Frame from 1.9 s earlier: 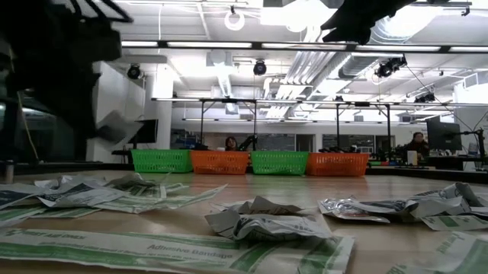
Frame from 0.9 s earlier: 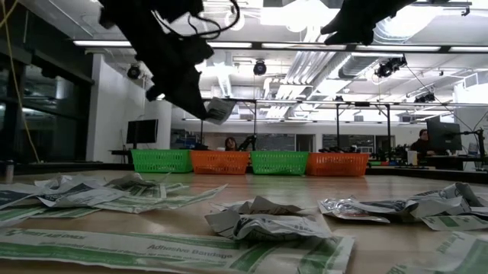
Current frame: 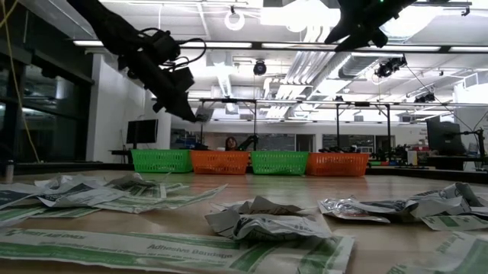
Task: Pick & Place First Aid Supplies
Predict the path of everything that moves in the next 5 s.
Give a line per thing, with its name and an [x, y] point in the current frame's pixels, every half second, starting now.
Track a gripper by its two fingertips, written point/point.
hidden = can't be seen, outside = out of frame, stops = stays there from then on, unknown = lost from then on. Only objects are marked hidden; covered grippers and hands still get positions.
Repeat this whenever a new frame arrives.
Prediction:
crumpled white wipe packet: [204, 114] [213, 122] [220, 132] [216, 144] hidden hidden hidden hidden hidden hidden hidden
robot's left gripper: [195, 121]/[195, 121] [205, 126]/[205, 126] [207, 136]/[207, 136] [207, 145]/[207, 145] [206, 145]/[207, 145] [202, 125]/[202, 124] [193, 112]/[193, 112] [161, 113]/[161, 111] [136, 111]/[134, 106] [149, 148]/[150, 142] [121, 182]/[123, 175]
robot's right gripper: [324, 45]/[333, 52] [325, 46]/[336, 53] [326, 47]/[337, 53] [326, 47]/[337, 53] [326, 48]/[337, 55] [325, 48]/[336, 55] [335, 49]/[343, 56] [352, 60]/[357, 69] [353, 59]/[355, 69] [356, 54]/[356, 66] [362, 54]/[360, 65]

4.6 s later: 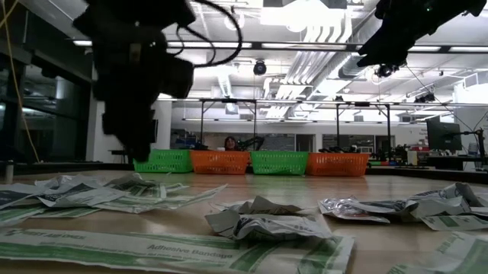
crumpled white wipe packet: [131, 182] [133, 182] [134, 180] [135, 180] [136, 180] [138, 180] [140, 181] [137, 182] [149, 181] [159, 182] [171, 170]
small green-and-white bandage packet: [148, 191] [148, 191] [151, 190] [152, 189] [154, 188] [155, 188] [156, 189] [156, 188] [164, 189] [177, 189] [184, 188]
small green-and-white bandage packet: [165, 188] [165, 188] [166, 188] [167, 188] [168, 188] [169, 188] [169, 187] [169, 187] [173, 186] [176, 186] [170, 187]
robot's left gripper: [144, 162]/[146, 156] [123, 182]/[125, 175] [132, 184]/[135, 180] [130, 187]/[133, 183] [133, 186]/[136, 184] [136, 163]/[138, 162] [147, 175]/[147, 174] [137, 187]/[137, 185] [141, 184]/[142, 182] [151, 181]/[151, 180] [157, 172]/[157, 172]

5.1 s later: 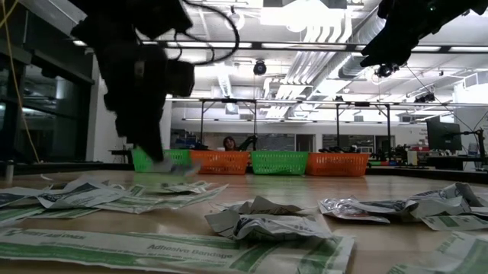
crumpled white wipe packet: [174, 167] [207, 99] [209, 108] [210, 118] [211, 126] hidden hidden hidden hidden hidden hidden
robot's left gripper: [161, 161]/[161, 161] [193, 99]/[193, 99] [208, 91]/[208, 91] [194, 105]/[194, 105] [205, 128]/[205, 128] [208, 136]/[208, 136] [203, 141]/[203, 141] [206, 139]/[208, 137] [197, 123]/[196, 121] [171, 134]/[172, 131] [170, 144]/[174, 140]
robot's right gripper: [360, 55]/[360, 66] [359, 53]/[358, 64] [354, 54]/[357, 64] [355, 60]/[363, 67] [359, 65]/[370, 69] [361, 65]/[374, 69] [362, 65]/[375, 70] [361, 65]/[373, 70] [358, 64]/[370, 69] [353, 56]/[359, 65] [352, 49]/[356, 61]

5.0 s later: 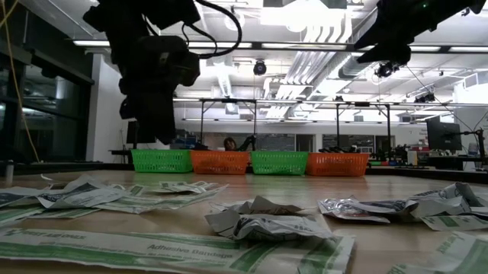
small green-and-white bandage packet: [185, 188] [185, 188] [185, 188] [181, 187] [178, 184] [185, 159] [260, 101] [278, 53] [285, 30] stops
robot's left gripper: [170, 144]/[174, 140] [178, 173]/[186, 165] [165, 199]/[170, 196] [152, 212]/[152, 212] [153, 187]/[153, 187] [176, 150]/[176, 150] [255, 87]/[255, 87] [265, 47]/[265, 47] [269, 23]/[269, 23] stops
robot's right gripper: [352, 49]/[356, 61] [352, 47]/[355, 60] [353, 48]/[355, 61] [353, 48]/[355, 61] [353, 48]/[355, 61] [353, 49]/[356, 62] [350, 34]/[350, 49] [328, 19]/[325, 38] [298, 17]/[297, 36] [285, 23]/[284, 37] [285, 28]/[285, 29]

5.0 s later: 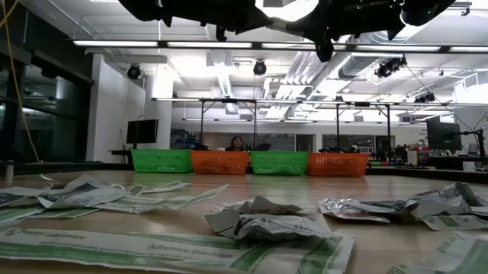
small green-and-white bandage packet: [285, 27] [287, 35] [303, 66] [311, 104] [318, 140] [329, 145] [333, 147] hidden hidden hidden hidden
robot's left gripper: [271, 20]/[271, 20] [267, 24]/[273, 20] [242, 40]/[249, 37] [223, 60]/[227, 60] [204, 70]/[207, 70] [195, 73]/[198, 73] [195, 75]/[198, 75] [196, 74]/[198, 75] [199, 70]/[200, 70] [194, 84]/[191, 79] [190, 89]/[185, 83]
robot's right gripper: [285, 28]/[285, 29] [287, 38]/[287, 38] [304, 67]/[304, 67] [320, 108]/[320, 109] [323, 135]/[323, 135] [328, 146]/[329, 146] [329, 146]/[339, 148] [329, 147]/[338, 148] [332, 138]/[340, 137] [314, 95]/[318, 97] [320, 72]/[322, 75]

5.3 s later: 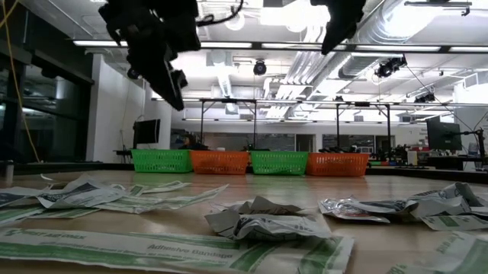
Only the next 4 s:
small green-and-white bandage packet: [166, 187] [166, 187] [166, 187] [166, 187] [167, 187] [167, 186] [167, 186] [181, 166] [242, 62]
robot's left gripper: [182, 109]/[175, 100] [174, 152]/[162, 148] [183, 158]/[162, 160] [186, 161]/[161, 165] [186, 174]/[163, 180] [182, 201]/[161, 208] [161, 219]/[157, 220] [183, 176]/[183, 176] [253, 47]/[253, 47]
robot's right gripper: [324, 51]/[324, 56] [327, 31]/[325, 38] [327, 19]/[327, 28] [329, 9]/[331, 19] [331, 2]/[333, 13] [330, 3]/[333, 13] [330, 3]/[333, 13] [330, 6]/[332, 15] [322, 9]/[325, 16]

